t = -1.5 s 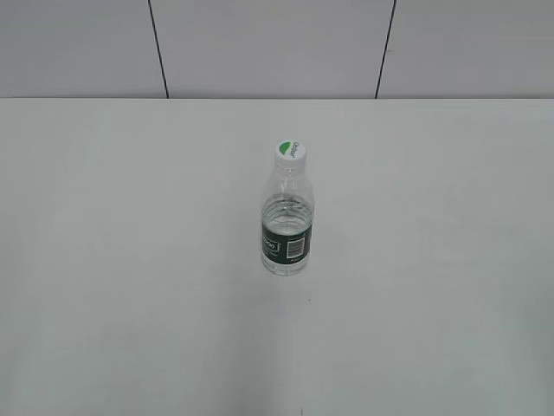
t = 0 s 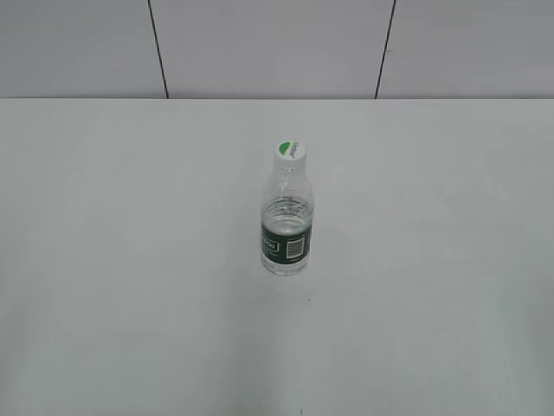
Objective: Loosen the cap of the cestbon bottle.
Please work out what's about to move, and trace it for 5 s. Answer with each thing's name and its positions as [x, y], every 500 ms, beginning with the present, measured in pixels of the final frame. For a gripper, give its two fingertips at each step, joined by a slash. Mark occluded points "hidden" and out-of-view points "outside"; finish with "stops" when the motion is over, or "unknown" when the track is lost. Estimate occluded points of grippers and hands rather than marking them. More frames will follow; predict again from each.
robot's left gripper: outside outside outside outside outside/[11, 118] [72, 175]/[107, 188] [130, 219]/[144, 241] [193, 196]/[202, 229] [245, 195]/[254, 228] [283, 213]/[290, 247] [292, 213]/[301, 243]

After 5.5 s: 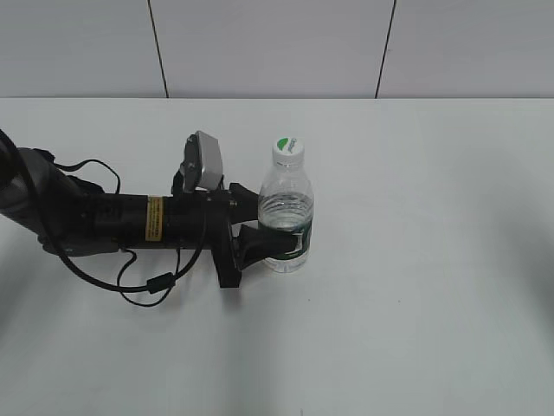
clear water bottle with green label: [286, 211] [286, 210] [289, 222] stops
white and green bottle cap: [288, 150] [288, 149] [291, 163] [293, 167] [293, 167] [293, 167] [293, 167] [293, 167] [294, 158] [298, 130] [318, 116]
robot's left gripper: [293, 217]/[300, 240] [293, 218]/[299, 239] [298, 235]/[300, 259] stops
robot's right gripper: outside outside [540, 65]/outside [339, 131]/[375, 124] [262, 153]/[297, 140] [267, 172]/[300, 159] [275, 176]/[300, 165] [294, 179]/[288, 155] [298, 169]/[283, 147] [297, 137]/[287, 112] [280, 123]/[307, 113]

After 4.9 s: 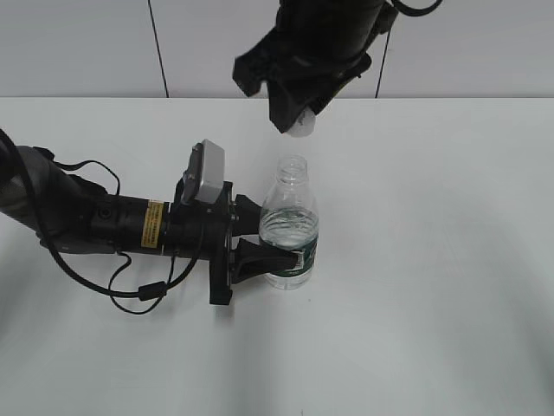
white and green bottle cap: [299, 122] [375, 97] [451, 138] [473, 201] [439, 234] [431, 247] stops
robot's left gripper: [298, 236]/[300, 260] [298, 237]/[300, 259] [298, 237]/[300, 259] [298, 237]/[300, 259] [298, 237]/[300, 259] [298, 236]/[300, 259] [271, 240]/[271, 276] [209, 197]/[210, 229] [138, 114]/[160, 138] [9, 92]/[48, 111] outside/[13, 201]
robot's right gripper: [281, 126]/[304, 111] [323, 98]/[351, 93] [497, 136]/[528, 133] [455, 212]/[481, 210] [423, 231]/[446, 230] [416, 242]/[451, 240] [411, 243]/[459, 240] [414, 233]/[461, 230] [431, 166]/[479, 157] [449, 134]/[501, 122] [472, 121]/[526, 106]

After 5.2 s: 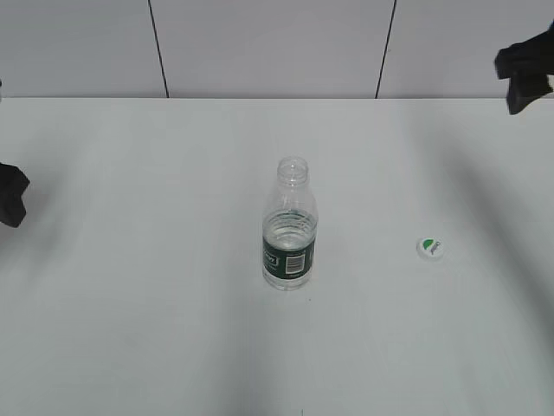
robot's left gripper: outside/[11, 207] outside outside outside outside outside stops
robot's right gripper: [518, 109]/outside outside outside outside stops

